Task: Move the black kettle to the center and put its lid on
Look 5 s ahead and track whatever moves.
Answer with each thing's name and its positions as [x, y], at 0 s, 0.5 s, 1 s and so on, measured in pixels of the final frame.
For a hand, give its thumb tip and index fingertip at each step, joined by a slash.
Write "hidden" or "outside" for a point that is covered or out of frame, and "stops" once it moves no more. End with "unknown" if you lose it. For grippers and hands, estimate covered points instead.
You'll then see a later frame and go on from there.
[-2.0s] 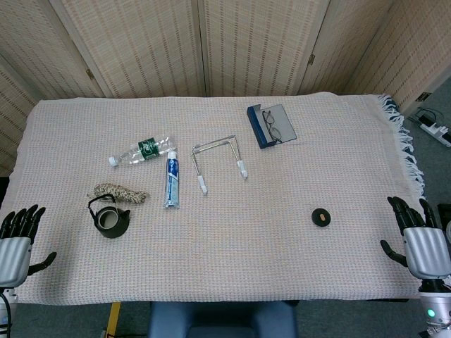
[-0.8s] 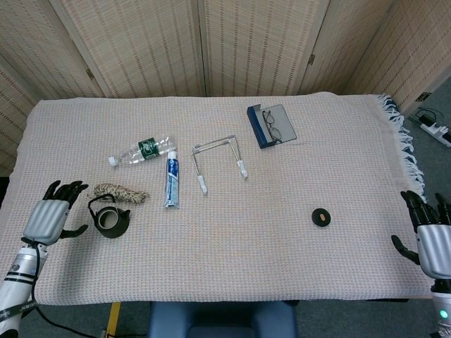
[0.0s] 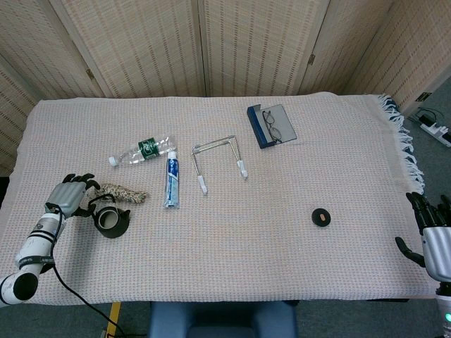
black kettle: [110, 218] [110, 218] [110, 218] [110, 218] [110, 217] [110, 216] [111, 213] [154, 216] [198, 219] [219, 219] [224, 215]
left robot hand: [94, 206]/[99, 188] [97, 208]/[101, 194] [99, 208]/[99, 202] [100, 207]/[100, 203] [102, 208]/[102, 202] [105, 207]/[106, 202] [107, 204]/[110, 199] [150, 207]/[155, 201] [197, 210]/[203, 206] [223, 211]/[228, 208] [227, 208]/[232, 206]
right robot hand: [397, 238]/[407, 194] [395, 239]/[406, 195] [397, 239]/[407, 195] [396, 239]/[406, 196] [395, 239]/[405, 197] [396, 240]/[406, 198] [397, 241]/[407, 199] [400, 235]/[411, 192] [404, 234]/[414, 191] [410, 237]/[422, 192] [412, 237]/[424, 193]

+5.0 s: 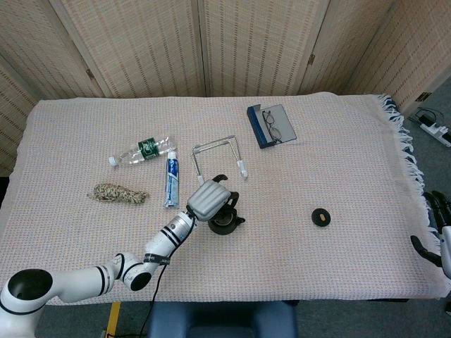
left robot hand: [227, 208]/[232, 206] [225, 218]/[245, 184] [215, 223]/[239, 183] [214, 199]/[228, 165] [205, 201]/[219, 168] [150, 197]/[157, 163] [119, 202]/[124, 168] [115, 206]/[120, 171] [113, 206]/[117, 172] [111, 207]/[114, 172] [108, 206]/[111, 172]
right robot hand: [412, 237]/[424, 193] [414, 237]/[427, 193] [413, 236]/[426, 193] [413, 236]/[427, 193] [409, 237]/[420, 194] [372, 233]/[369, 196] [338, 230]/[328, 199] [327, 230]/[316, 202] [324, 229]/[314, 204] [321, 228]/[313, 207] [317, 228]/[309, 208]

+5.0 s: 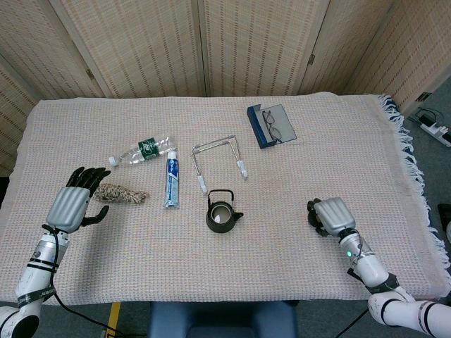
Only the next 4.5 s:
round black kettle lid: [317, 218] [270, 207] [234, 212] hidden hidden hidden [221, 212] stops
left robot hand: [108, 206]/[111, 172] [109, 207]/[113, 173] [110, 206]/[113, 171] [110, 207]/[113, 172] [110, 207]/[113, 172] [109, 208]/[112, 173] [109, 208]/[112, 173] [106, 207]/[109, 172] [77, 205]/[75, 169] [47, 228]/[38, 192]
right robot hand: [317, 228]/[309, 208] [272, 218]/[260, 197] [236, 222]/[222, 202] [219, 219]/[206, 200] [217, 219]/[204, 201] [220, 222]/[207, 204] [220, 227]/[206, 215] [227, 227]/[212, 206] [305, 217]/[291, 187] [376, 239]/[377, 194]

